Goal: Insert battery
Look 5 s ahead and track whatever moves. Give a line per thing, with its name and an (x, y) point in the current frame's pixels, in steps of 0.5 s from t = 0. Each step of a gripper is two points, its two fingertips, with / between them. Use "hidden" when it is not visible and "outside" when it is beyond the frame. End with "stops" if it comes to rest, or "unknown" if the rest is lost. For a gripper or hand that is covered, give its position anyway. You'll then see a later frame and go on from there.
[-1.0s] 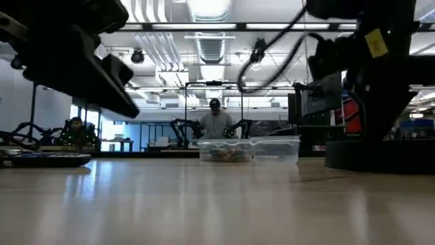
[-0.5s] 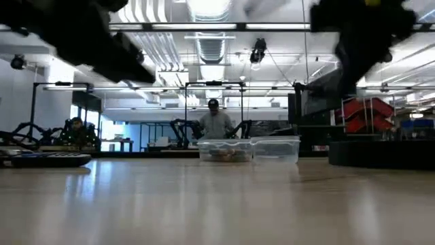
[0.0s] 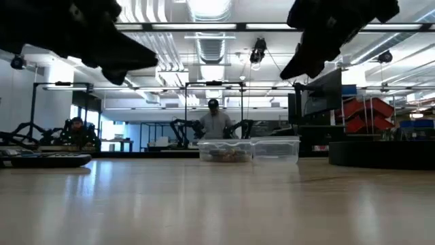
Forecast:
left gripper: (157, 61)/(118, 84) (133, 51)/(97, 81) (125, 54)/(94, 89) (117, 50)/(88, 87) (109, 46)/(82, 84) (109, 54)/(81, 89) (108, 54)/(81, 89) (110, 59)/(81, 92) (109, 63)/(82, 95) (106, 64)/(82, 96) (104, 65)/(82, 97)
right gripper: (281, 76)/(312, 77) (281, 38)/(311, 67) (310, 32)/(331, 67) (326, 30)/(342, 70) (342, 28)/(353, 74) (346, 35)/(360, 77) (347, 42)/(362, 83) (343, 61)/(365, 94) (343, 62)/(365, 92) stops

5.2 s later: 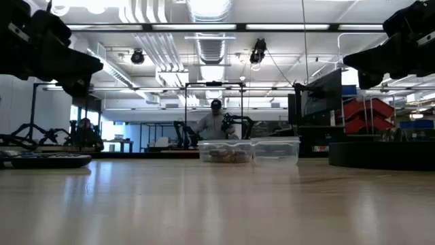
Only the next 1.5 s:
left gripper: (103, 65)/(82, 98) (105, 82)/(81, 106) (104, 95)/(80, 113) (104, 100)/(80, 115)

